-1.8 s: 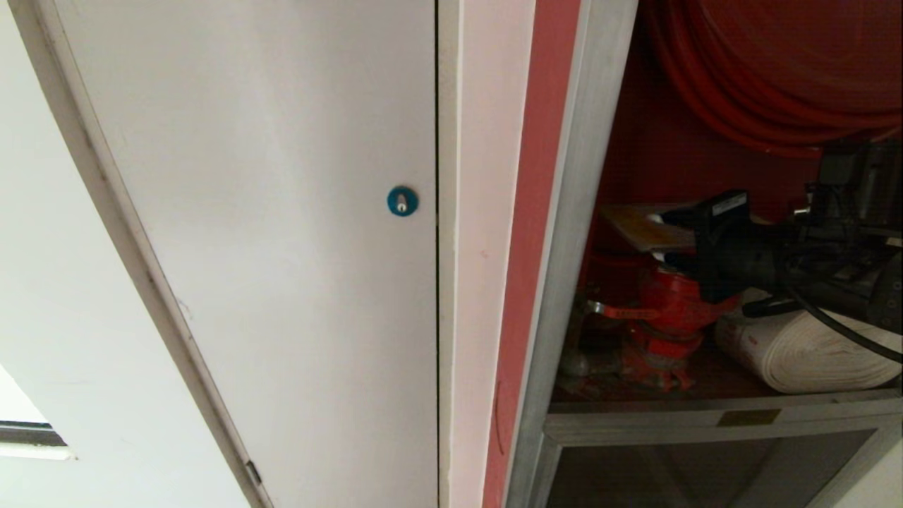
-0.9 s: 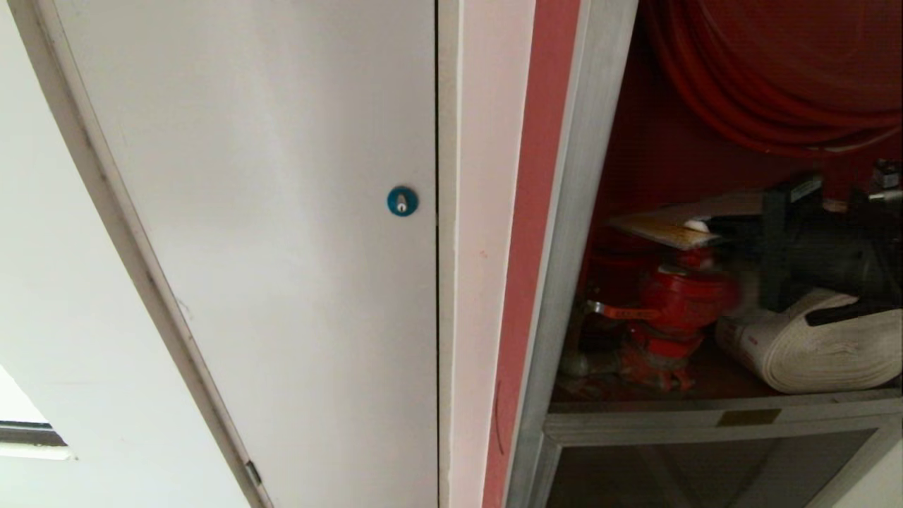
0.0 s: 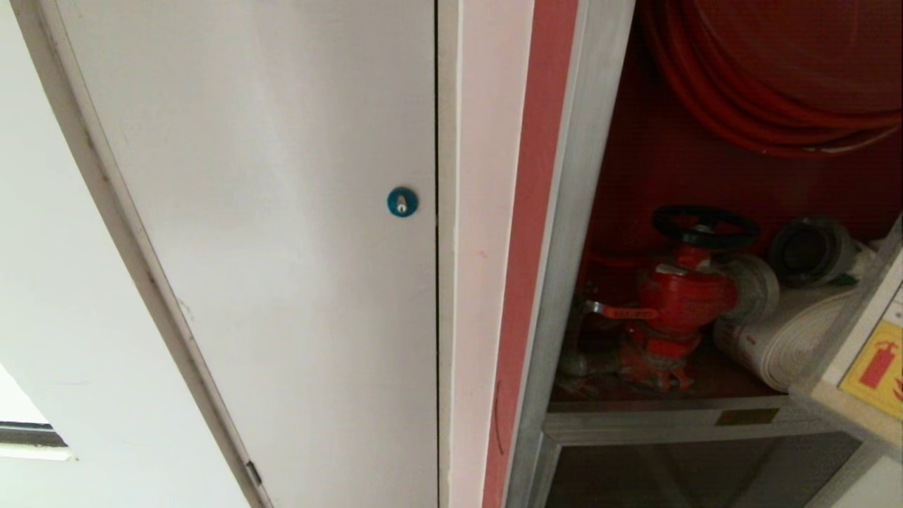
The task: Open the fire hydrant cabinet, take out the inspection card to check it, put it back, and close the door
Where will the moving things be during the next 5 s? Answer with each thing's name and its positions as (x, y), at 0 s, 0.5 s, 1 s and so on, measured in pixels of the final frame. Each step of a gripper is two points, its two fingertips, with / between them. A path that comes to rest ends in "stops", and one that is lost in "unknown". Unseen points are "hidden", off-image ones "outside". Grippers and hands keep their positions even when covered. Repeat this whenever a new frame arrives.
laminated inspection card: (902, 332) (881, 317) (773, 317) (628, 271) (574, 286) (562, 308) (576, 297) (599, 255) (621, 245) (661, 255) (766, 262)
right gripper: outside outside (786, 492)/(793, 498) (657, 454)/(664, 460) (612, 472)/(619, 477) (604, 495)/(611, 500) (617, 493)/(624, 498) (631, 475)/(638, 481) (657, 477)/(664, 482) (715, 490)/(722, 495) (846, 479)/(853, 485)

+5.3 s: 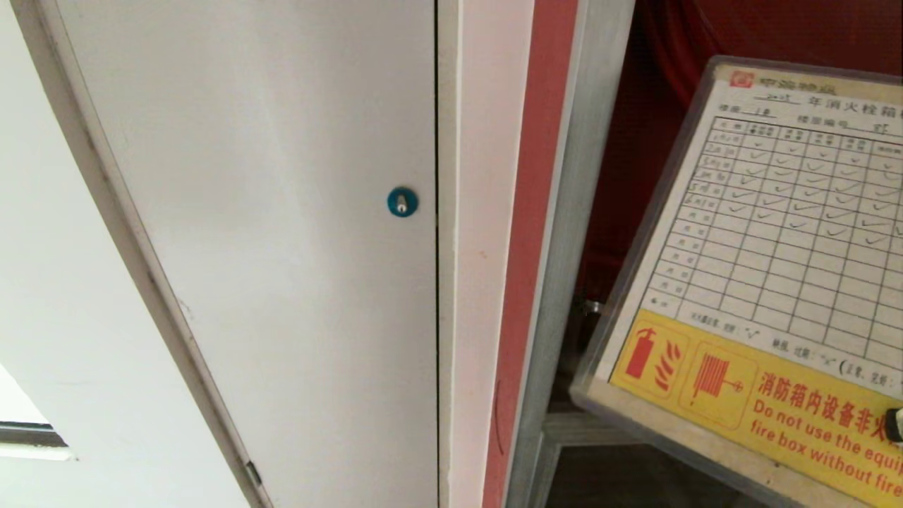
laminated inspection card: (808, 282) (831, 261) (804, 255) (788, 226) (749, 219) (719, 220) (704, 216) (702, 211) (708, 207) (721, 200) (724, 195)
right gripper: (890, 422)/(896, 429) outside (808, 279)/(810, 288) (793, 232)/(796, 241) (743, 214)/(746, 224) (708, 213)/(710, 223) (688, 208)/(691, 219) (687, 204)/(689, 215) (695, 200)/(698, 211) (713, 191)/(715, 202) (717, 185)/(719, 195)

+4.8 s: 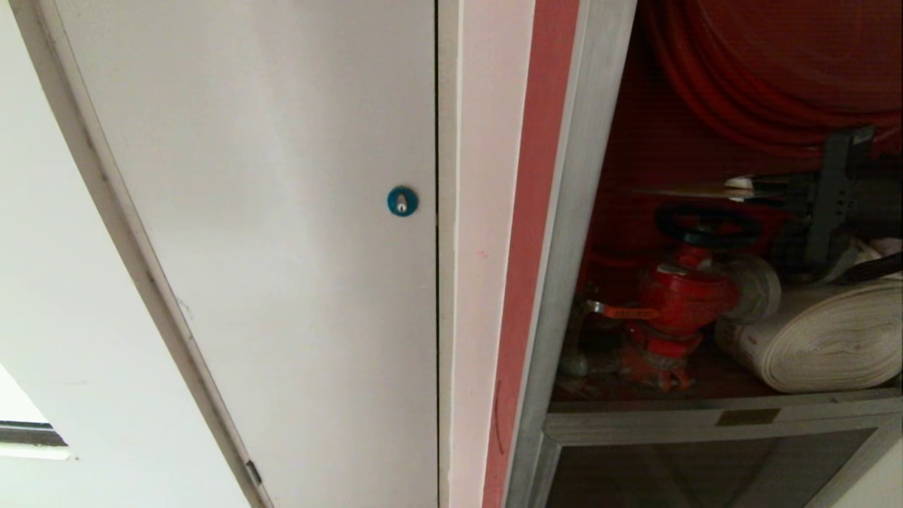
laminated inspection card: (729, 193) (715, 197) (706, 204) (701, 214) (698, 231) stops
right gripper: (725, 183)/(727, 193) (705, 187)/(707, 199) (682, 192)/(686, 219) (661, 198)/(670, 242) (639, 212)/(657, 282) (653, 223)/(679, 302) (716, 264)/(739, 317) (763, 291)/(767, 302) (720, 289)/(726, 300) (688, 285)/(695, 295) (678, 276)/(685, 286)

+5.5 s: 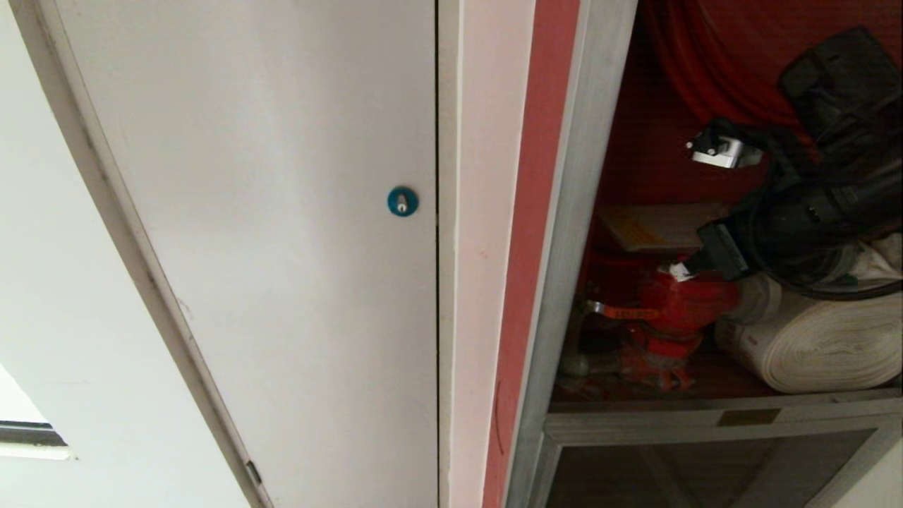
right gripper: (669, 268)/(676, 278) (711, 279)/(720, 291) outside outside outside outside outside outside outside outside outside

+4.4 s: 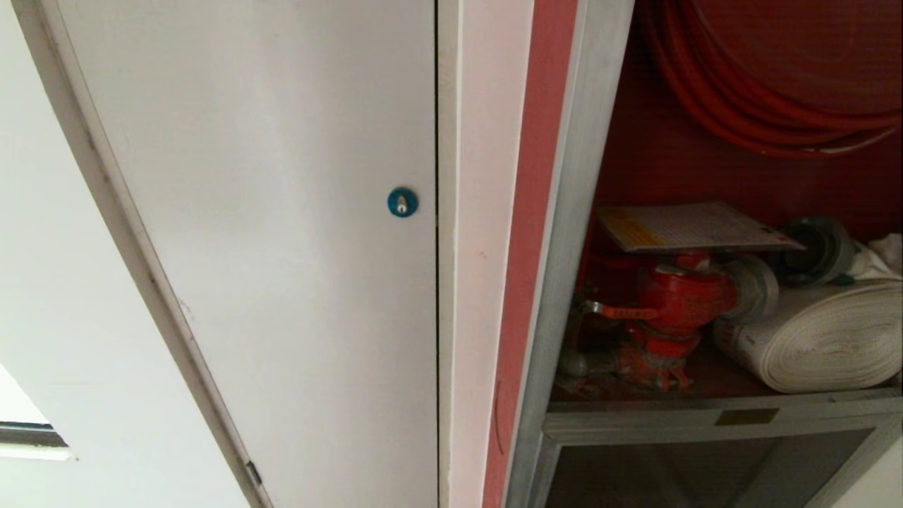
laminated inspection card: (697, 227) (697, 227) (697, 227) (688, 222) (647, 199) (618, 182) (599, 170) (589, 165) stops
metal-framed glass cabinet door: hidden hidden hidden hidden (902, 229) (902, 197) (902, 178) (902, 169) stops

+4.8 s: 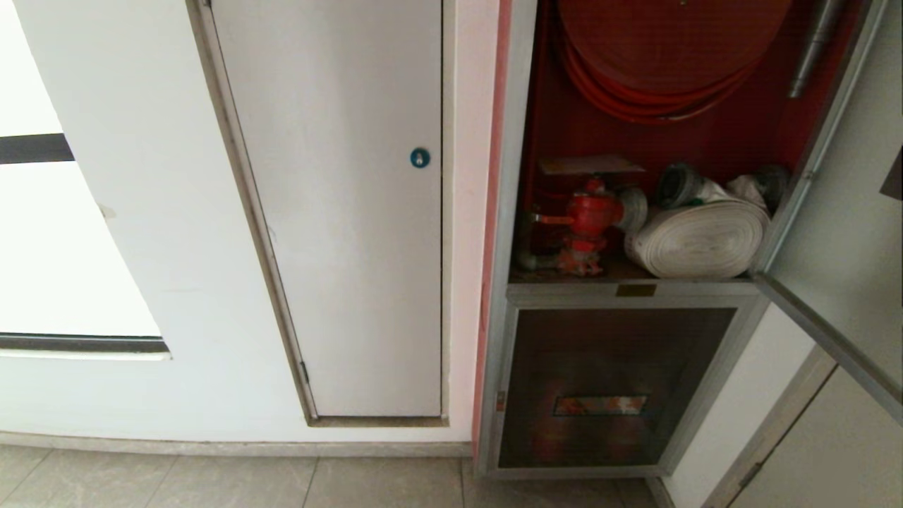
metal-framed glass cabinet door: (902, 168) (902, 168) (902, 168) (902, 168) (902, 168) (902, 168) (902, 168) (902, 168) (902, 168) (899, 173) (883, 181)

